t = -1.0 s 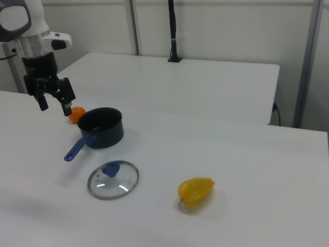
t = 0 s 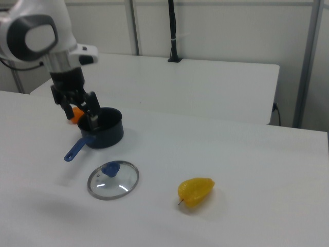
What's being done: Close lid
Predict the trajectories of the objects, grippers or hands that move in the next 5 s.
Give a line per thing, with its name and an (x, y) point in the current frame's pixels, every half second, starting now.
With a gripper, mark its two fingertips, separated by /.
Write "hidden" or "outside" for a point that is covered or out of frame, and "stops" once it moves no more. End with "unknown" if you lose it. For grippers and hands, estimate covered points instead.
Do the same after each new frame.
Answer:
glass lid with blue knob: (113, 180) (113, 180) (113, 180) (113, 180) (113, 157) (114, 132) (108, 117) (99, 109) (98, 112) (99, 115) (99, 117)
robot gripper: (70, 118)/(94, 127) (89, 150)/(111, 159) (96, 162)/(114, 170) (101, 169)/(114, 176) (101, 147)/(115, 152) (101, 122)/(115, 127) (96, 108)/(110, 112) (86, 103)/(100, 105) (86, 105)/(100, 107) (87, 108)/(101, 110) (87, 110)/(102, 112)

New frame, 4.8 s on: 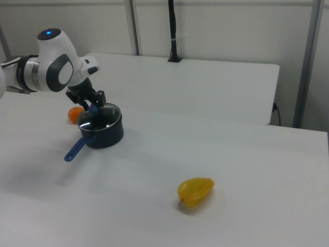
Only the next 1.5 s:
robot gripper: (87, 110)/(101, 112) (87, 111)/(102, 112) (78, 109)/(98, 111) (72, 109)/(96, 111)

